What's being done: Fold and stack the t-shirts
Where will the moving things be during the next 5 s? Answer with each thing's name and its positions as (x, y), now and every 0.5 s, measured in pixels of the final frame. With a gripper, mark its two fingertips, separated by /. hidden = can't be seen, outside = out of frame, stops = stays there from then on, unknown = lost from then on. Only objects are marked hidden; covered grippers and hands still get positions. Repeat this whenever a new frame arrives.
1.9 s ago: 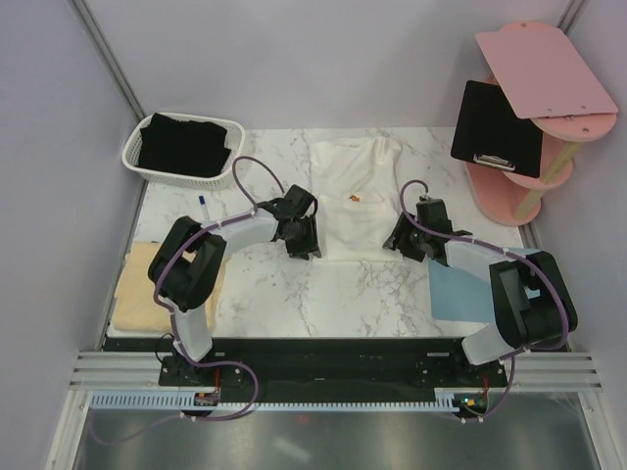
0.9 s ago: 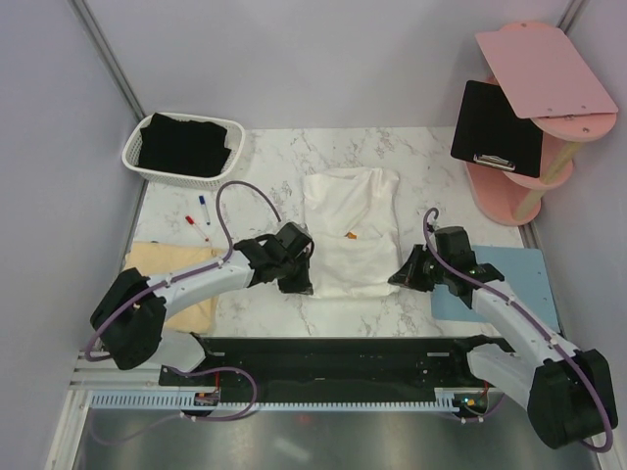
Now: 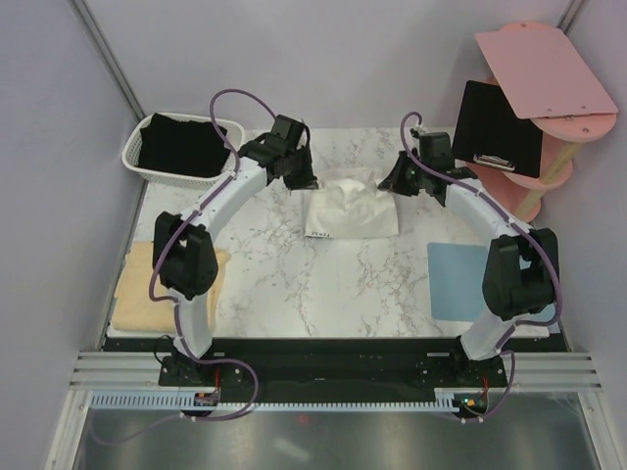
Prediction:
folded yellow t-shirt: (168, 287) (168, 287) (168, 287) (168, 287) (168, 287) (168, 287) (168, 287) (168, 287) (166, 287) (169, 287) (203, 271)
robot's left gripper: (316, 186)/(316, 186) (298, 178)/(321, 169) (298, 188)/(325, 180) (300, 212)/(325, 205) (300, 218)/(325, 212) (295, 214)/(321, 208) (244, 231)/(274, 227) (190, 272)/(220, 272) (183, 275)/(212, 276) (198, 280)/(199, 280) (240, 263)/(240, 263)
robot's right gripper: (382, 187)/(382, 187) (369, 160)/(393, 168) (390, 152)/(398, 154) (378, 169)/(378, 169) (384, 166)/(384, 166) (392, 176)/(392, 176) (386, 164)/(392, 166) (379, 211)/(387, 213) (374, 208)/(380, 210) (380, 204)/(387, 206) (380, 207)/(387, 209)

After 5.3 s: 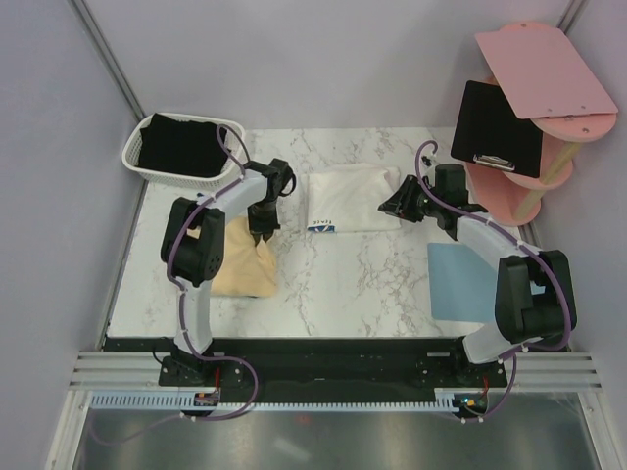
white t-shirt: (353, 199) (353, 199) (353, 199) (353, 199) (362, 199) (352, 206) (312, 215) (282, 229) (255, 232) (246, 237) (238, 242)
folded yellow t-shirt: (229, 257) (234, 252) (239, 247) stops
blue-capped marker: (205, 210) (209, 204) (213, 199) hidden (214, 199) (214, 199) (214, 199) (214, 199) hidden hidden hidden
robot's left gripper: (260, 244)/(261, 244) (283, 215)/(315, 213) (300, 202)/(327, 196) (306, 207)/(332, 200) (324, 203)/(341, 199) (331, 210)/(331, 210) (303, 191)/(303, 191) (261, 213)/(261, 213) (233, 214)/(233, 214) (217, 228)/(217, 228) (189, 237)/(209, 233)
robot's right gripper: (380, 208)/(386, 210) (380, 213)/(387, 216) (381, 218)/(387, 221) (384, 219)/(391, 222) (387, 219)/(394, 222) (391, 215)/(399, 218) (388, 215)/(408, 223) (387, 227)/(407, 237) (385, 232)/(405, 242) (384, 235)/(403, 245) (383, 237)/(402, 248)

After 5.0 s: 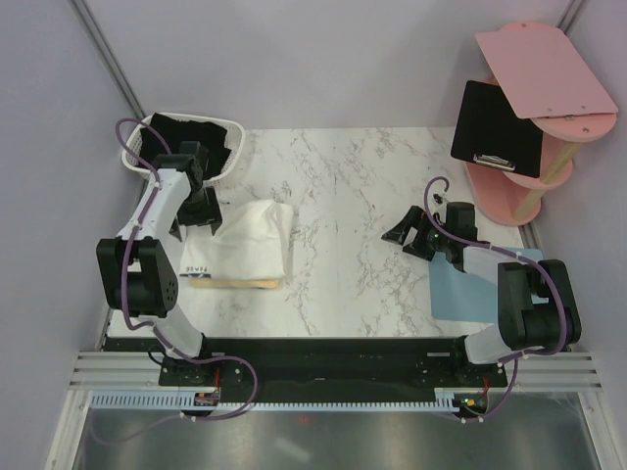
white t-shirt: (238, 242) (236, 245) (236, 245) (237, 245) (238, 245) (238, 245) (237, 245) (231, 245) (193, 252) (163, 259) (155, 261)
folded yellow t-shirt: (239, 247) (239, 247) (239, 247) (239, 247) (239, 247) (239, 247) (238, 247) (232, 248) (192, 256) (164, 261) (157, 263)
robot's left gripper: (182, 239)/(211, 233) (228, 210)/(228, 210) (282, 225)/(282, 225) (293, 235)/(293, 235) (296, 223)/(296, 223) (325, 196)/(325, 196) (310, 243)/(310, 243) (288, 248)/(288, 248) (243, 254)/(243, 254) (203, 256)/(204, 256) (221, 226)/(253, 217)

